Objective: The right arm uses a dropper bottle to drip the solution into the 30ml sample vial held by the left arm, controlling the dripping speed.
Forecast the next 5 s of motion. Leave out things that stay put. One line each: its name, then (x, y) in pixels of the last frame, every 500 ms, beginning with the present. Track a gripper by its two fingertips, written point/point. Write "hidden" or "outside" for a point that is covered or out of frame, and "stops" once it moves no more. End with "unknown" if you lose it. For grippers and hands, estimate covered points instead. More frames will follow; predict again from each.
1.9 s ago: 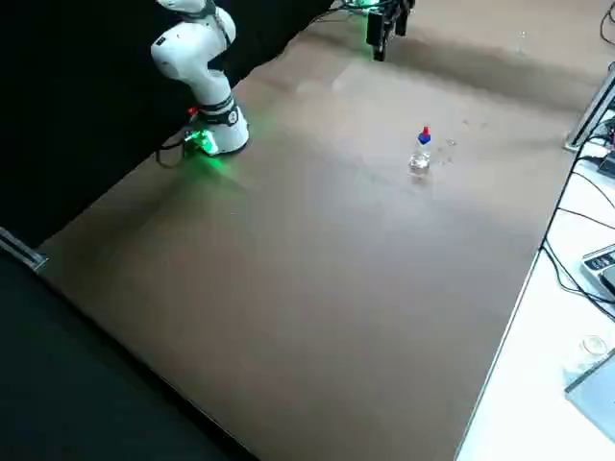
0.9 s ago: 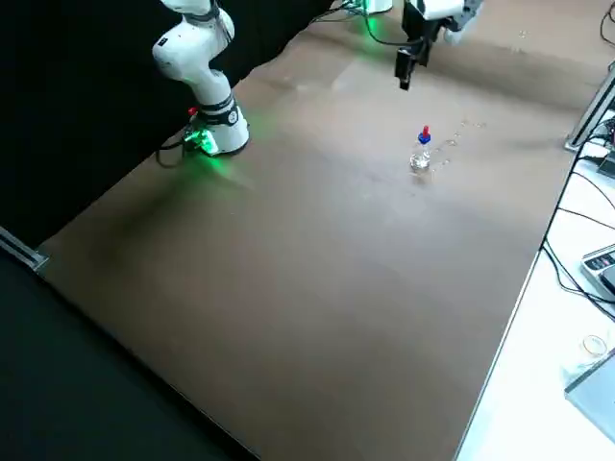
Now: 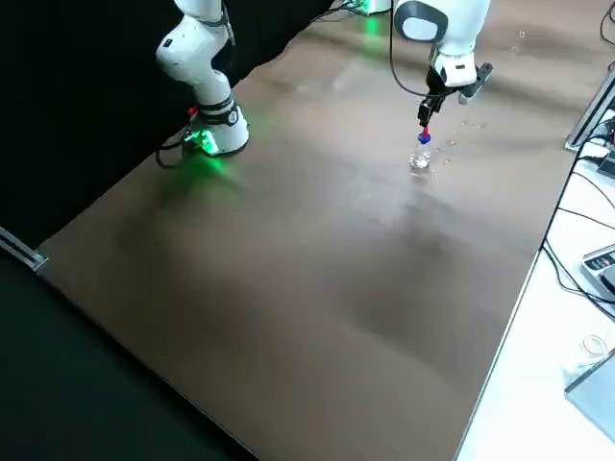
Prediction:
robot's left gripper: outside outside outside/(538, 2) (515, 13)/(536, 21) (511, 25)/(531, 32) (513, 30)/(534, 36) (511, 36)/(532, 42) (511, 39)/(533, 43) (510, 43)/(530, 47) (513, 45)/(527, 47) (514, 46)/(525, 48)
robot's right gripper: (427, 123)/(437, 109) (425, 129)/(434, 117) (425, 132)/(433, 122) (425, 133)/(431, 125) stops

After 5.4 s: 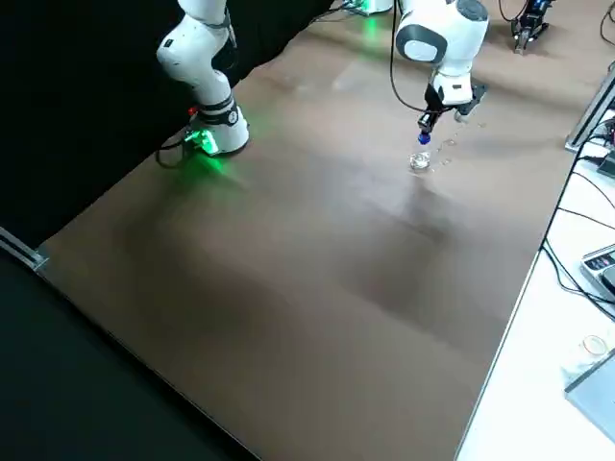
dropper with red bulb: (424, 140) (424, 140) (424, 139) (424, 137) (425, 132) (426, 127) (427, 122) (432, 109) (436, 95) (441, 81) (446, 71)
small clear glass vial: (521, 42) (524, 39) (517, 38) (509, 38) (497, 48) (483, 60) (470, 71) (463, 73) (457, 73) stops
robot's left gripper: (515, 46)/(523, 48) (518, 45)/(526, 46) (515, 40)/(523, 43) (503, 44)/(511, 47) (480, 59)/(489, 62) (474, 66)/(482, 68) (465, 74)/(473, 76) (458, 78)/(466, 80) (448, 82)/(457, 83) stops
robot's right gripper: (428, 132)/(431, 129) (431, 130)/(433, 127) (430, 130)/(432, 127) (430, 123)/(433, 120) (432, 119)/(435, 116) (434, 112)/(437, 109) (434, 108)/(436, 105) (436, 100)/(439, 97) (440, 84)/(442, 81) (444, 65)/(447, 62) (453, 45)/(456, 41)

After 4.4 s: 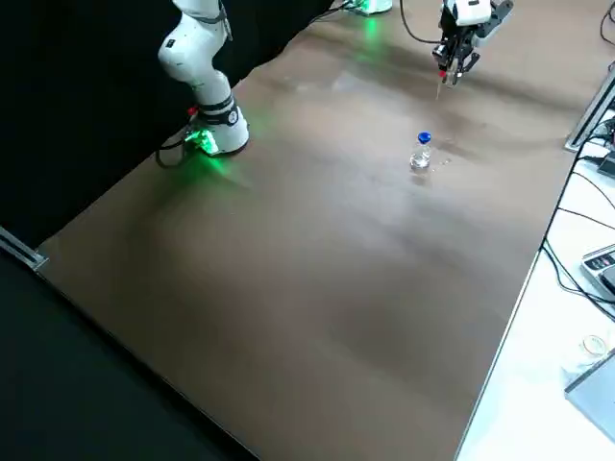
dropper with red bulb: (440, 84) (445, 73) (450, 63) (453, 55) (453, 58) (453, 60) stops
robot's right gripper: (444, 68)/(447, 65) (450, 49)/(453, 45) (459, 36)/(462, 32) (456, 41)/(458, 37) (458, 43)/(461, 39) (456, 46)/(459, 43) (455, 50)/(458, 46) stops

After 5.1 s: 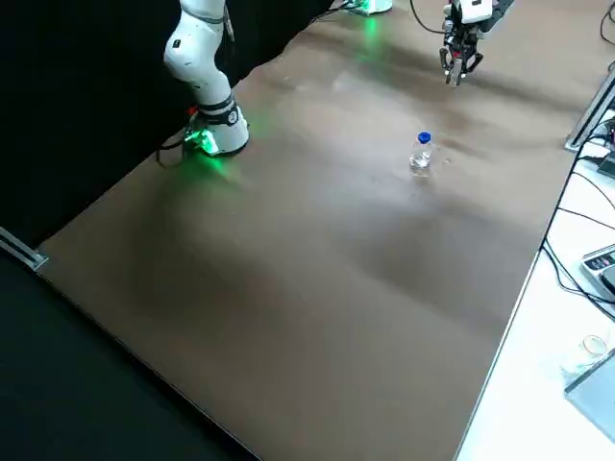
dropper with red bulb: (455, 63) (456, 61) (457, 59) (458, 58) (451, 78) (441, 95) (430, 110) (426, 120) stops
small clear glass vial: (455, 73) (462, 72) (469, 70) (477, 69) (499, 59) (515, 51) (523, 45) (527, 43) (526, 44) stops
robot's left gripper: (451, 83)/(459, 84) (451, 83)/(460, 84) (452, 82)/(461, 84) (470, 79)/(479, 80) (492, 69)/(501, 71) (506, 59)/(514, 61) (515, 53)/(523, 55) (521, 50)/(529, 51) (519, 51)/(527, 53) stops
robot's right gripper: (458, 50)/(458, 49) (459, 50)/(460, 50) (461, 46)/(462, 45) (462, 42)/(462, 41) (456, 56)/(457, 55) (445, 84)/(446, 83) (436, 94)/(437, 93) (432, 106)/(433, 105) (437, 105)/(438, 104) (434, 109)/(435, 108) (434, 109)/(435, 108)

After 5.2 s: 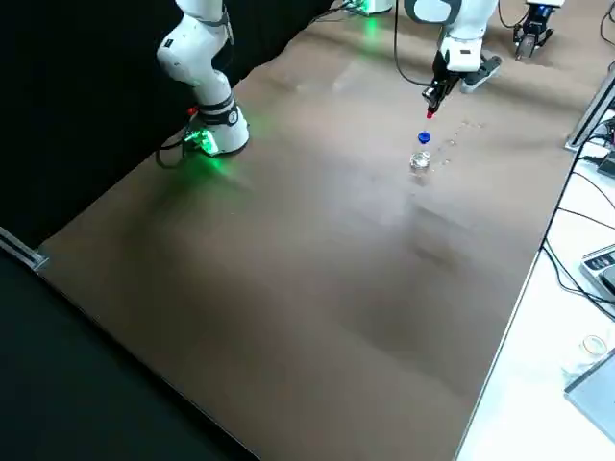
dropper with red bulb: (427, 124) (427, 124) (428, 125) (428, 126) (428, 126) (427, 127) (427, 128) (427, 129) (425, 135) stops
robot's left gripper: (517, 53)/(529, 55) (515, 48)/(538, 52) (518, 29)/(538, 37) (524, 7)/(542, 14) outside outside outside outside outside outside outside
robot's right gripper: (434, 109)/(435, 109) (434, 111)/(435, 110) (436, 111)/(437, 110) (436, 112)/(437, 111) (436, 112)/(437, 111) (436, 112)/(437, 111) (434, 113)/(434, 112) (435, 114)/(436, 114) (432, 119)/(439, 114) (433, 116)/(446, 105) (413, 89)/(427, 73)

